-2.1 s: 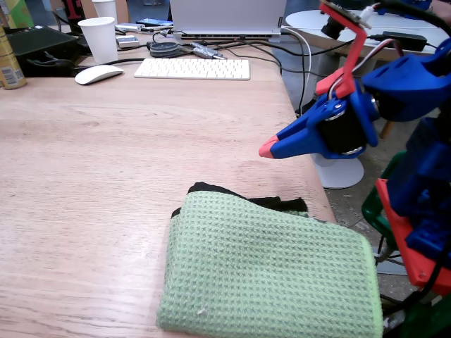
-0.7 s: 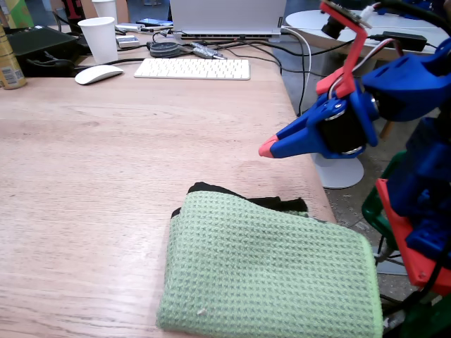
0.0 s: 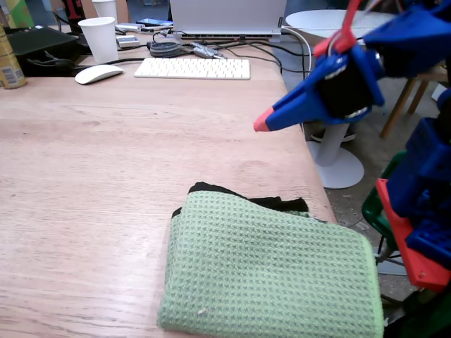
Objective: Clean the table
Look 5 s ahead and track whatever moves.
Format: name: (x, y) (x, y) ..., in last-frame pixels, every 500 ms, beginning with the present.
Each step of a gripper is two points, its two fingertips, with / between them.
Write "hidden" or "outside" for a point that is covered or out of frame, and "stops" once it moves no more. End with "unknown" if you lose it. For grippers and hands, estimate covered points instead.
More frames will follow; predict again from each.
green folded cloth: (266, 268) (266, 268) (266, 268) (264, 239) (260, 203) (241, 204) (211, 229) (182, 254) (221, 161) (210, 110) (166, 84)
blue gripper with red tips: (255, 129)/(255, 125) (330, 273)/(323, 263) (305, 264)/(269, 200) (285, 234)/(260, 180) (267, 199)/(262, 170) (245, 203)/(243, 182) (220, 232)/(212, 207) (195, 261)/(181, 233) (226, 165)/(221, 147) (216, 105)/(212, 84) (177, 69)/(171, 39)

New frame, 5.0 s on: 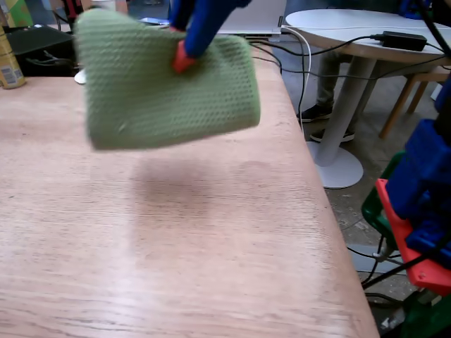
green folded cloth: (166, 84) (46, 279) (101, 180) (153, 135) (202, 172) (252, 208) (277, 235) (268, 248) (259, 261) stops
blue gripper with red tips: (177, 69)/(171, 39) (59, 275)/(42, 255) (112, 179)/(103, 163) (165, 134)/(160, 117) (215, 163)/(212, 140) (266, 193)/(264, 162) (290, 204)/(289, 173) (272, 187)/(274, 164) (254, 170)/(259, 155) (255, 171)/(259, 159) (257, 171)/(259, 163)

